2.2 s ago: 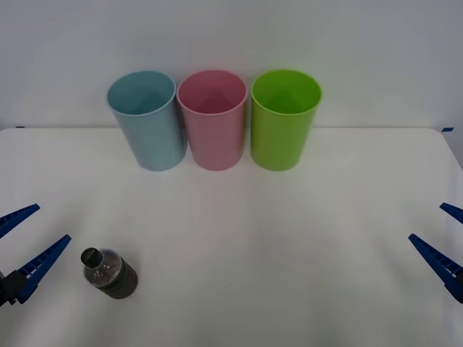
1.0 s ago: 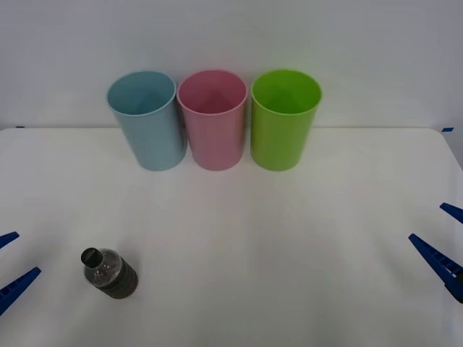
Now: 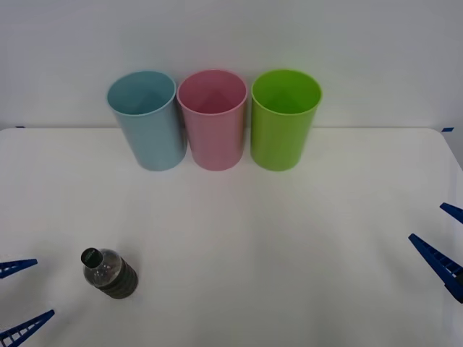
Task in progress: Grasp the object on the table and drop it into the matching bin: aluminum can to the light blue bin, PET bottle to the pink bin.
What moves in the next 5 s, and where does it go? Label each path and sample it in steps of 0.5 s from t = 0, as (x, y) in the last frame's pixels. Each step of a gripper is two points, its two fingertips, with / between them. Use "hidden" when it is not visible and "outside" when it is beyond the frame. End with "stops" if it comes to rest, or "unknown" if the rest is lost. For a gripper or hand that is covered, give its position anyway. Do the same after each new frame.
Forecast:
PET bottle with dark cap: (110, 273) (110, 273) (110, 273) (110, 273) (110, 273) (108, 271) (99, 267) (80, 250) (67, 216) (71, 167) (93, 107)
robot's left gripper: (52, 309)/(35, 262) (80, 310)/(64, 267) (108, 301)/(87, 262) (124, 288)/(101, 252) (131, 283)/(107, 248) (122, 268)/(115, 256) (116, 263)/(111, 256) (100, 246)/(94, 239) (75, 212)/(69, 206) (93, 162)/(87, 156) (111, 94)/(105, 90)

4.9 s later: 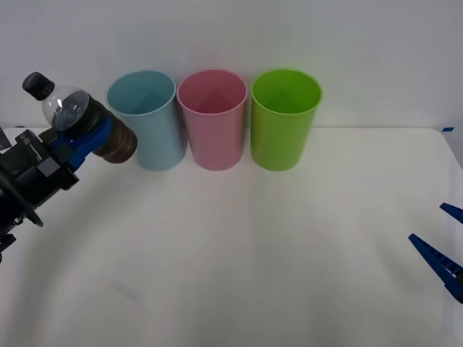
PET bottle with dark cap: (84, 121) (117, 69) (154, 41) (183, 23) (196, 21) (200, 28) (221, 111) (221, 120) stops
robot's left gripper: (105, 114)/(99, 109) (136, 63)/(128, 60) (169, 34)/(161, 31) (196, 15)/(188, 12) (208, 15)/(200, 12) (216, 18)/(196, 10) (226, 21)/(189, 8) (214, 30)/(180, 18) (175, 49)/(144, 38) (131, 84)/(101, 69) (83, 140)/(55, 118)

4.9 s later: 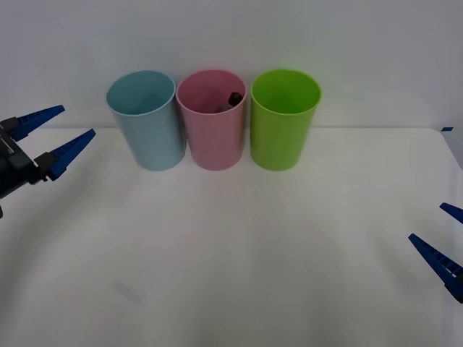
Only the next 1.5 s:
robot's left gripper: (89, 131)/(60, 109) (57, 193)/(29, 164) (37, 240)/(12, 205) (28, 260)/(5, 227)

